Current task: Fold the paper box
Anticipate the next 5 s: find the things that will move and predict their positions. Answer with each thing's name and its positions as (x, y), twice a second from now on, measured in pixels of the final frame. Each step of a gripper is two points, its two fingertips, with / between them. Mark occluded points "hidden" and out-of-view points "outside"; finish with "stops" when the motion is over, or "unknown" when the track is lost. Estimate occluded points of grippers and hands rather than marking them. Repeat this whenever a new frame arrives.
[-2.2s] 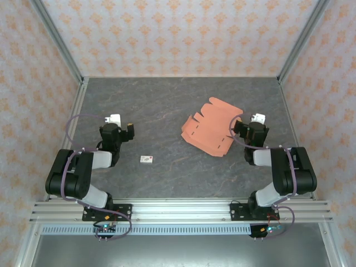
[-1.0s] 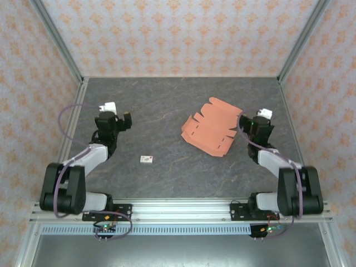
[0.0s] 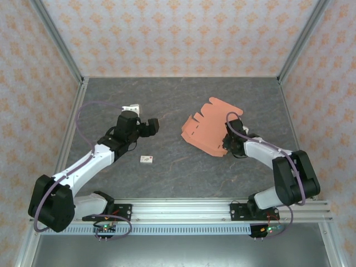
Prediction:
salmon-pink paper box: (213, 127) (194, 125) (187, 116) (182, 120) (180, 123) (178, 123) (174, 122) (170, 117) (176, 123) (178, 126) (180, 131)
robot's left gripper: (137, 122)/(155, 121) (138, 118)/(155, 119) (163, 94)/(176, 104) (176, 102)/(178, 122) (185, 102)/(182, 119) (185, 109)/(185, 112) (179, 105)/(179, 105) (164, 102)/(164, 102) (169, 103)/(169, 104) (167, 100)/(167, 101) (168, 113)/(169, 113)
robot's right gripper: (228, 144)/(232, 146) (220, 127)/(220, 127) (209, 111)/(209, 111) (205, 111)/(205, 111) (203, 113)/(203, 113) (203, 113)/(203, 113) (207, 103)/(220, 93) (211, 107)/(222, 99) (203, 110)/(208, 105) (206, 107)/(206, 107) (206, 122)/(206, 122)

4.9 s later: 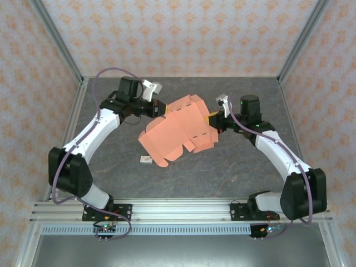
salmon-pink paper box: (179, 129) (185, 138) (189, 144) (190, 142) (191, 137) (190, 139) (190, 140) (188, 141) (187, 141) (185, 142) (188, 136)
robot's left gripper: (168, 109)/(168, 109) (155, 123)/(161, 123) (163, 134)/(169, 134) (166, 137)/(172, 137) (163, 133)/(171, 134) (162, 118)/(172, 123) (168, 114)/(177, 123) (177, 119)/(178, 122) (176, 122)/(177, 122) (174, 119)/(174, 119) (163, 118)/(170, 121)
robot's right gripper: (206, 118)/(206, 118) (209, 127)/(209, 127) (209, 127)/(210, 127) (205, 122)/(205, 122) (206, 117)/(206, 117) (205, 118)/(205, 118) (203, 119)/(203, 119) (203, 119)/(203, 119) (203, 119)/(203, 119) (199, 115)/(199, 115) (200, 114)/(200, 114)

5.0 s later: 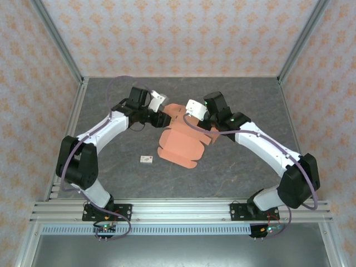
robot's left gripper: (166, 117)/(171, 120) (145, 125)/(155, 126) (176, 138)/(180, 138) (192, 132)/(193, 131) (191, 136)/(192, 136) (191, 137)/(192, 137) (193, 136)/(193, 136) (192, 135)/(192, 135) (190, 137)/(190, 137) (184, 140)/(187, 139) (181, 145)/(181, 145)
robot's right gripper: (200, 113)/(200, 113) (201, 122)/(201, 122) (203, 119)/(203, 119) (203, 119)/(203, 119) (203, 120)/(203, 120) (203, 122)/(203, 122) (201, 122)/(201, 122) (193, 126)/(193, 126) (196, 122)/(196, 122) (198, 120)/(198, 120) (198, 117)/(198, 117)

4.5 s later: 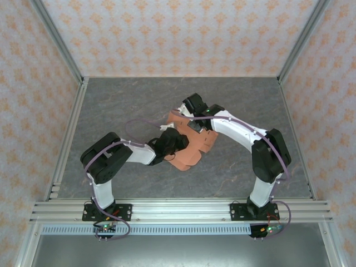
salmon-pink paper box: (189, 139) (190, 138) (192, 138) (194, 137) (194, 136) (194, 135) (194, 134) (195, 134) (195, 135) (193, 133) (193, 132)
robot's left gripper: (184, 140)/(187, 139) (181, 145)/(181, 145) (190, 143)/(190, 143) (187, 143)/(190, 142) (169, 142)/(174, 140) (151, 130)/(158, 128) (160, 125)/(167, 123) (169, 136)/(176, 135) (170, 129)/(178, 129) (172, 128)/(179, 127) (172, 124)/(179, 124)
robot's right gripper: (198, 119)/(198, 119) (198, 117)/(198, 116) (197, 114)/(197, 114) (198, 115)/(198, 115) (198, 114)/(198, 114) (198, 114)/(198, 114) (198, 114)/(198, 114) stops

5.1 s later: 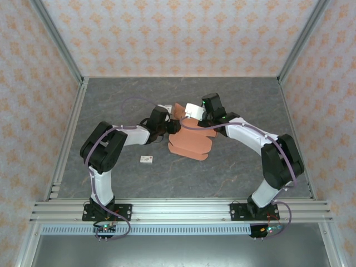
robot's left gripper: (173, 123)/(179, 124) (175, 123)/(180, 123) (175, 125)/(180, 125) (178, 124)/(180, 124) (177, 126)/(178, 126) (178, 126)/(179, 126) (179, 127)/(180, 127) (170, 126)/(178, 127) (160, 124)/(168, 124) (165, 110)/(171, 108) (170, 107)/(174, 105)

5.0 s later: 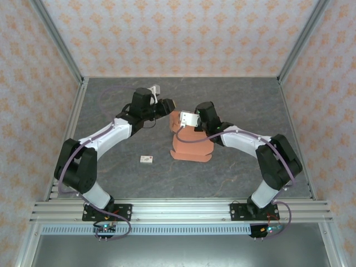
salmon-pink paper box: (194, 135) (194, 131) (194, 129) (194, 130) (194, 130) (194, 130) (194, 131) (194, 131) (195, 130) stops
robot's left gripper: (170, 106)/(174, 105) (173, 110)/(179, 107) (177, 113)/(181, 110) (175, 109)/(182, 105) (176, 110)/(183, 106) (179, 113)/(184, 108) (180, 113)/(184, 108) (168, 106)/(174, 100) (155, 112)/(163, 110) (156, 118)/(165, 118) (159, 112)/(167, 114)

